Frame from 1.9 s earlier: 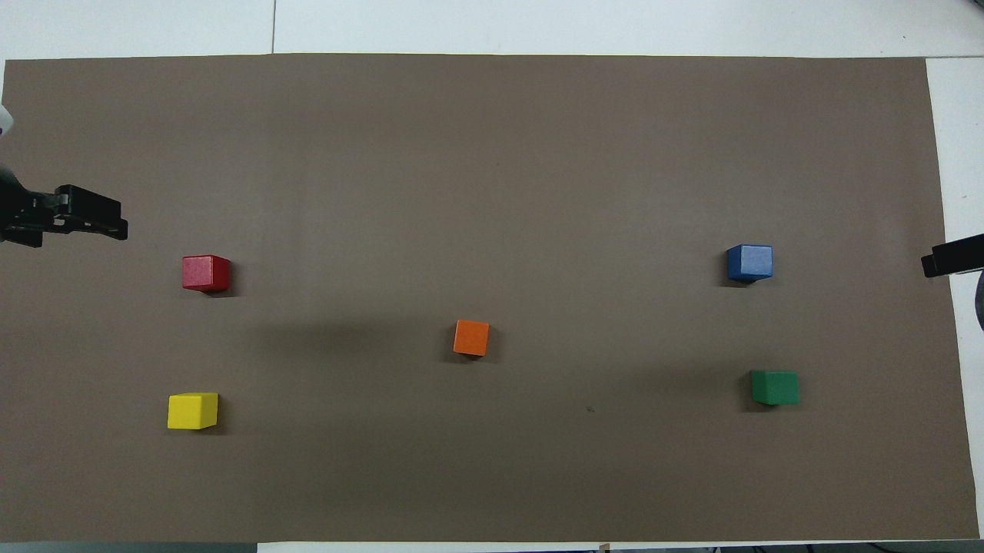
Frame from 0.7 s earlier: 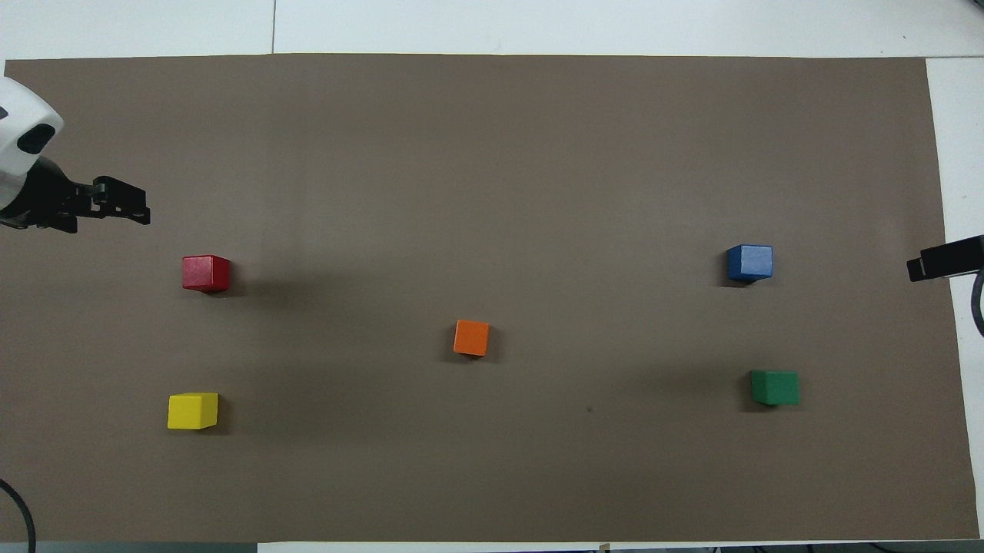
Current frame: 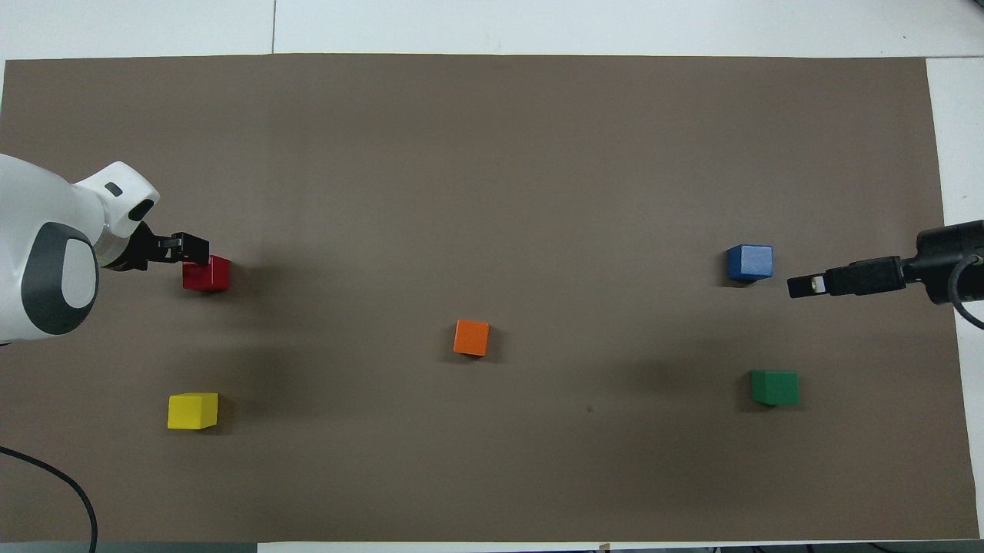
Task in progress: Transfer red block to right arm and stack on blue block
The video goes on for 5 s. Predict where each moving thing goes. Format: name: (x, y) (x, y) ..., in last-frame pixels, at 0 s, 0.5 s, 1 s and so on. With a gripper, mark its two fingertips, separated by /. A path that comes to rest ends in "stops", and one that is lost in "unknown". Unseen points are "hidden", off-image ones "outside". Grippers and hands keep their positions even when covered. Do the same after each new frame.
red block: (206, 273) (206, 273) (208, 271) (232, 257) (336, 271) (405, 279) (424, 286) (431, 301) stops
robot's left gripper: (201, 256)/(144, 261) (226, 266)/(171, 269) (218, 269)/(187, 272) (239, 228)/(210, 250) (354, 257)/(334, 302) (406, 236)/(405, 285) (432, 262)/(432, 312) (433, 277)/(433, 325) (431, 280)/(431, 329) (431, 281)/(431, 331) (385, 251)/(387, 338)
robot's right gripper: (814, 284)/(789, 288) (729, 285)/(742, 281) (668, 286)/(719, 276) (608, 281)/(661, 269) (545, 282)/(588, 269) (520, 286)/(563, 273) (468, 296)/(515, 283) (424, 307)/(474, 295) (406, 317)/(456, 308) (404, 316)/(435, 311) (408, 310)/(440, 305)

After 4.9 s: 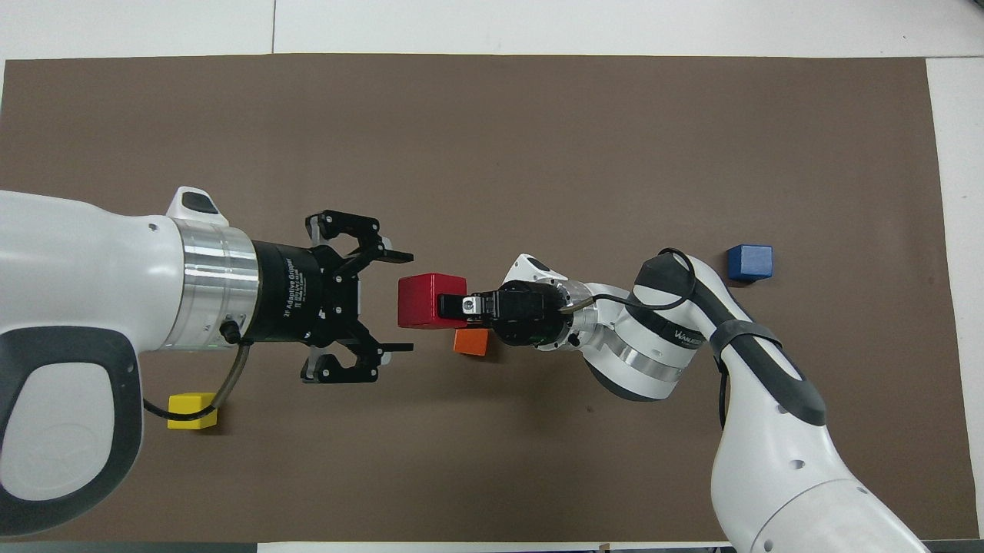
red block: (432, 301) (433, 292) (458, 252) (500, 242) (587, 245) (700, 248) (742, 248) (766, 248) stops
robot's left gripper: (404, 260)/(405, 339) (236, 229)/(212, 308) (140, 247)/(62, 273) (140, 229)/(62, 238) (143, 275)/(65, 283) (150, 271)/(72, 278) (154, 233)/(76, 238) (161, 236)/(83, 239) (153, 235)/(73, 238) (162, 249)/(82, 251) (171, 258)/(91, 259)
robot's right gripper: (407, 311)/(439, 306) (407, 303)/(440, 297) (427, 259)/(446, 246) (478, 258)/(473, 245) (584, 255)/(558, 252) (716, 254)/(679, 257) (787, 263)/(747, 264) (786, 254)/(748, 251) (775, 253)/(739, 249) (785, 259)/(737, 253) (812, 240)/(749, 237)

